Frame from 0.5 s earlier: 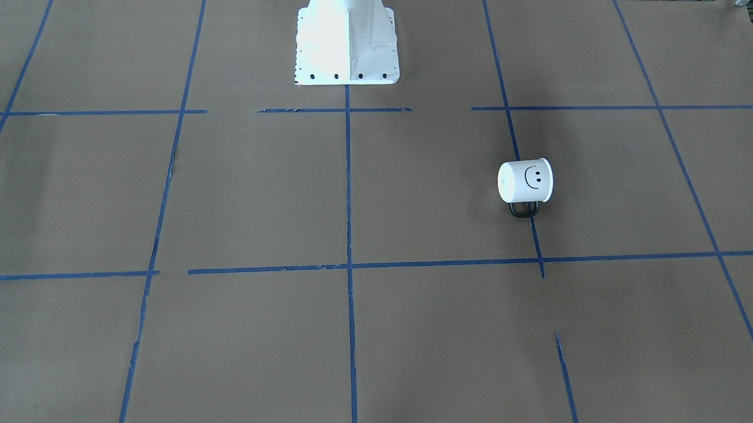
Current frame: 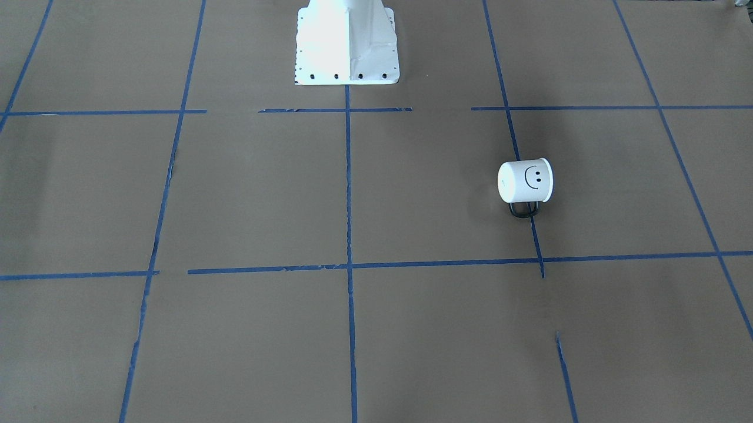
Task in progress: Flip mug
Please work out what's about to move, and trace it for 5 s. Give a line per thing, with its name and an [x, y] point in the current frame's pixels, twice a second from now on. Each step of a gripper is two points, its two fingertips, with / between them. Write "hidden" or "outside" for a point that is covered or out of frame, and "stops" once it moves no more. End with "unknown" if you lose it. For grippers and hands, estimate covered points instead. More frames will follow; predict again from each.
white smiley mug with black handle: [525, 183] [525, 183] [525, 183] [525, 183] [525, 183] [525, 183] [518, 184] [496, 187] [460, 193] [427, 193] [400, 188]
robot's left gripper: outside outside/[745, 170] [712, 191]/[670, 183] [623, 169]/[597, 158] [574, 182]/[558, 167] [545, 182]/[535, 165] [521, 176]/[517, 167] [497, 179]/[497, 178] [465, 187]/[465, 186] [405, 210]/[403, 209] [372, 214]/[369, 215]

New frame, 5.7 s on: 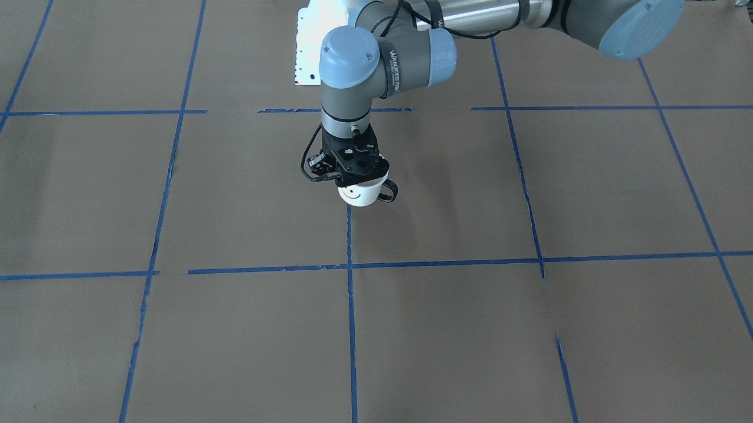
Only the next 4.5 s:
robot's left gripper: [344, 188]/[342, 189] [336, 185]/[332, 186] [360, 156]/[319, 162] [477, 173]/[429, 171] [679, 185]/[628, 175] outside outside stops

